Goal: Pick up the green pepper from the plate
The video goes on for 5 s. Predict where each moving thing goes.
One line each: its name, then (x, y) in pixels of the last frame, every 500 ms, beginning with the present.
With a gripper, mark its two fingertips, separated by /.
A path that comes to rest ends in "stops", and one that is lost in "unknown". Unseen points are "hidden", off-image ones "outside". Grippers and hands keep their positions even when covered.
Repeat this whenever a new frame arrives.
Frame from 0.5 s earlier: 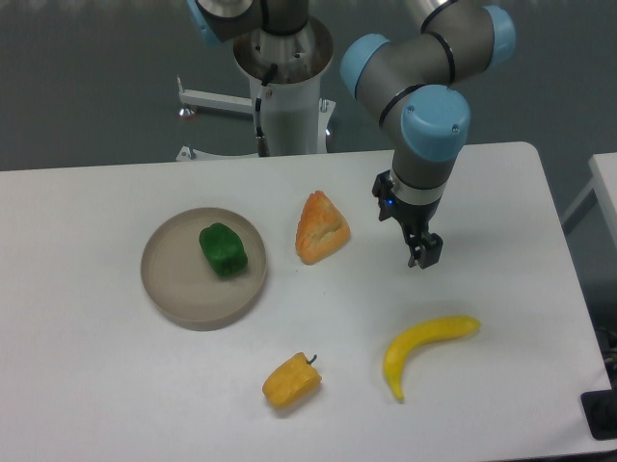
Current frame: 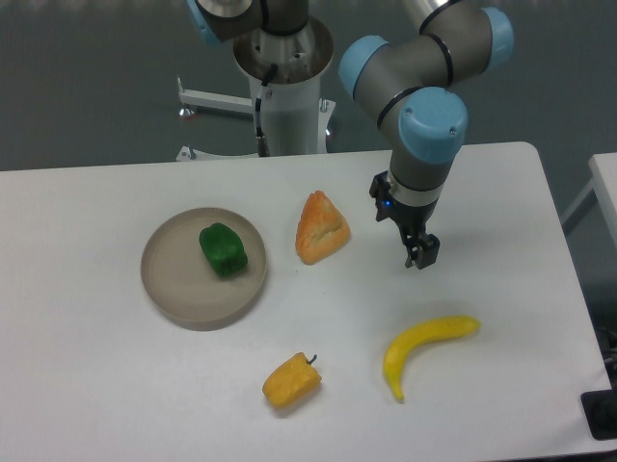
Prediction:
green bell pepper: (224, 249) (224, 249) (224, 249) (224, 249) (224, 249) (224, 249) (224, 251) (266, 262) (332, 263) (375, 251) (400, 238)
gripper: (412, 262)/(384, 220) (366, 265)/(331, 228) (288, 231)/(243, 211) (266, 225)/(216, 221) (249, 242)/(199, 244) (247, 252)/(198, 254) (232, 255)/(213, 256) (263, 269)/(243, 270) (339, 270)/(319, 266) (385, 263)/(369, 254) (406, 244)/(393, 231)

